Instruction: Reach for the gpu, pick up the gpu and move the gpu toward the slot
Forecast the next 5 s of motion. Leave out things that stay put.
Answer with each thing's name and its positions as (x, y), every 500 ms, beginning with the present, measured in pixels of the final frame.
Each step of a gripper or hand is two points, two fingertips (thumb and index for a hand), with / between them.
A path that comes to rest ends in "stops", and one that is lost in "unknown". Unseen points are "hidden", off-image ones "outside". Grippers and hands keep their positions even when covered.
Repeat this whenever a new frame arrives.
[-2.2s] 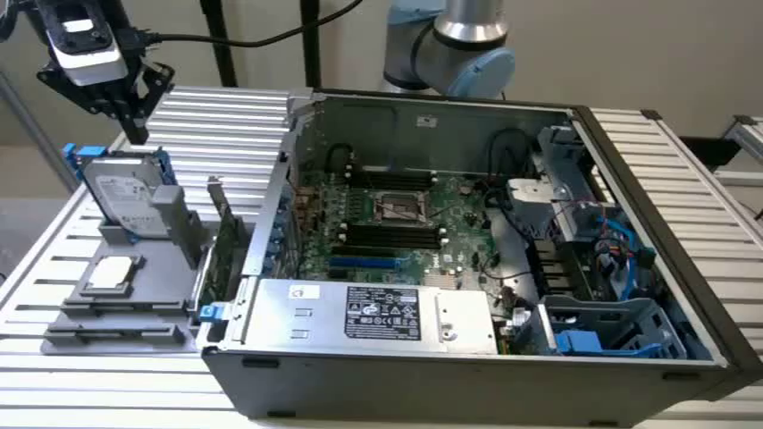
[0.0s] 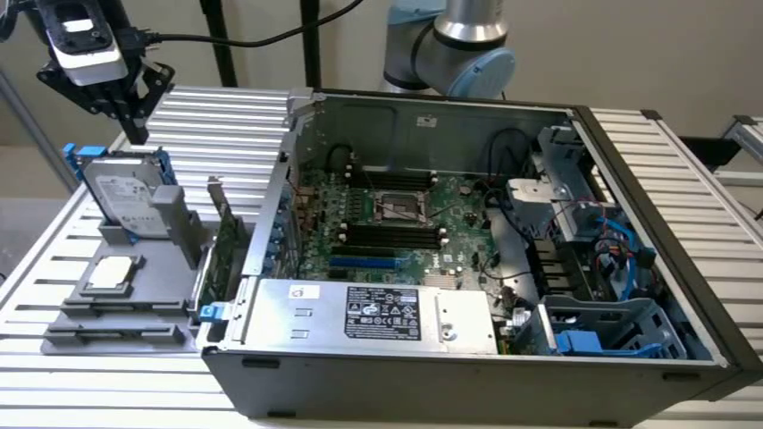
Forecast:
gripper: (141, 141)/(140, 141) (141, 141)/(140, 141) (153, 142)/(153, 142) (166, 146)/(165, 146) (170, 155)/(169, 155) (173, 165)/(173, 165) (177, 174)/(176, 174) (178, 186)/(178, 186) (177, 197)/(177, 197) (184, 204)/(184, 204) (189, 206)/(188, 206)

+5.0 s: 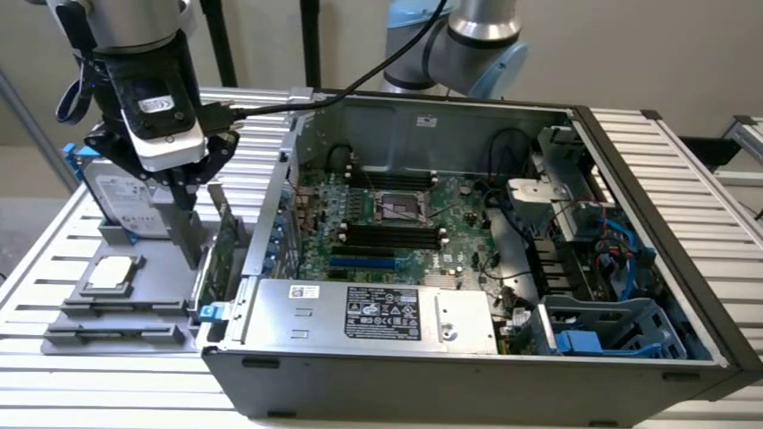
gripper: (189, 206)/(188, 206) (189, 206)/(188, 206) (195, 207)/(182, 206) (204, 207)/(173, 205) (212, 209)/(169, 207) (214, 214)/(172, 213) (213, 220)/(172, 219) (214, 226)/(174, 225) (214, 231)/(175, 230) (215, 237)/(176, 236) (217, 242)/(179, 241)

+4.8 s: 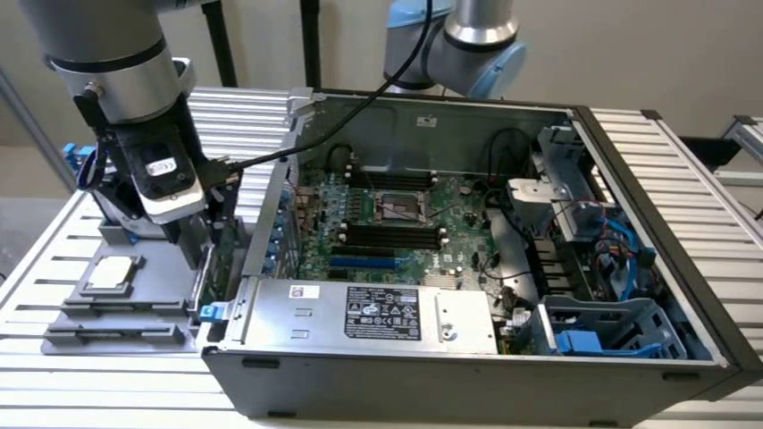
gripper: (216, 240)/(178, 239) (219, 244)/(181, 244) (220, 249)/(183, 249) (220, 254)/(184, 253) (222, 257)/(186, 257) (222, 260)/(187, 260) (223, 260)/(188, 260) (224, 261)/(188, 261) (221, 263)/(193, 263) stops

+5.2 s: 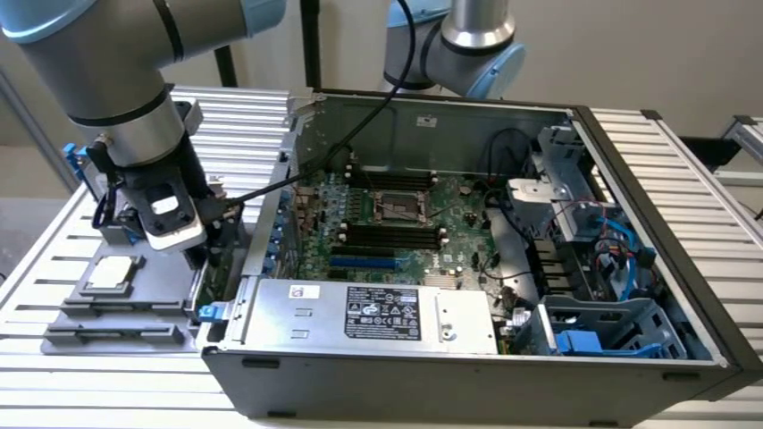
green graphics card: (217, 256) (217, 256) (217, 256) (216, 256) (215, 256) (212, 255) (210, 254) (209, 253) (207, 251) (205, 248) (202, 244)
gripper: (218, 263)/(199, 263) (216, 263)/(202, 263) (216, 263)/(203, 263) (216, 262)/(203, 262) (215, 261)/(202, 261) (212, 261)/(198, 261) (210, 260)/(196, 259) (209, 258)/(195, 257) (207, 255)/(194, 254) (205, 251)/(192, 250) (203, 246)/(189, 245)

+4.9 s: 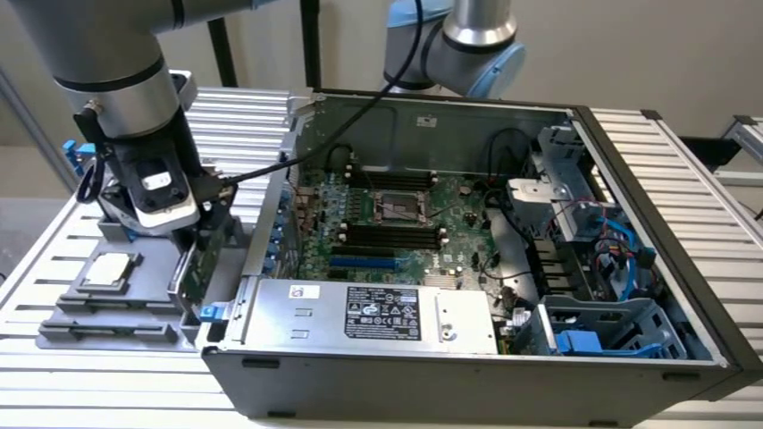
green graphics card: (203, 245) (200, 240) (196, 234) (191, 225) (186, 217) (183, 202) (183, 185) (187, 170) (196, 156) (213, 138) (238, 135)
gripper: (203, 247)/(190, 246) (200, 241)/(186, 240) (196, 232)/(182, 232) (191, 220)/(176, 219) (188, 205)/(172, 204) (186, 190)/(170, 189) (185, 173)/(168, 172) (189, 154)/(171, 154) (201, 134)/(183, 133) (220, 115)/(201, 114) (246, 109)/(226, 108)

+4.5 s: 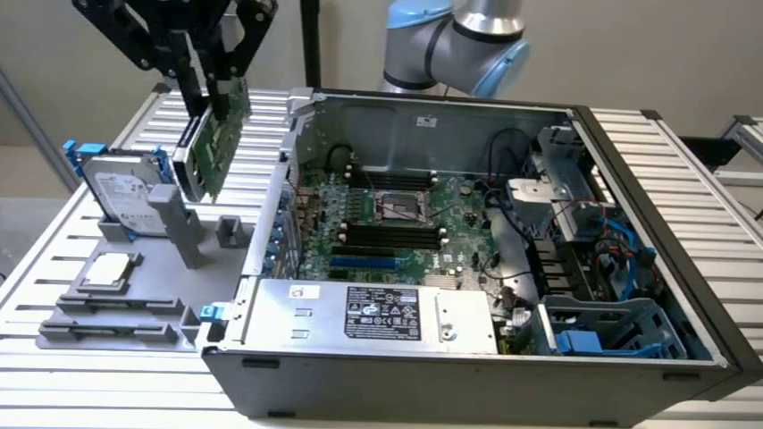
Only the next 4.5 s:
green graphics card: (213, 138) (238, 135) (263, 133) (290, 132) (316, 130) (342, 129) (368, 127) (389, 126) (410, 125) (422, 124)
human hand: outside outside outside outside outside outside (291, 43)/(290, 54) (442, 64)/(441, 75) (593, 85)/(591, 96) (683, 98)/(682, 108)
gripper: (220, 115)/(201, 114) (246, 109)/(226, 108) (273, 107)/(253, 106) (300, 107)/(280, 106) (326, 106)/(307, 105) (353, 106)/(333, 105) (378, 105)/(360, 104) (402, 104)/(384, 103) (419, 101)/(402, 100) (439, 101)/(422, 99)

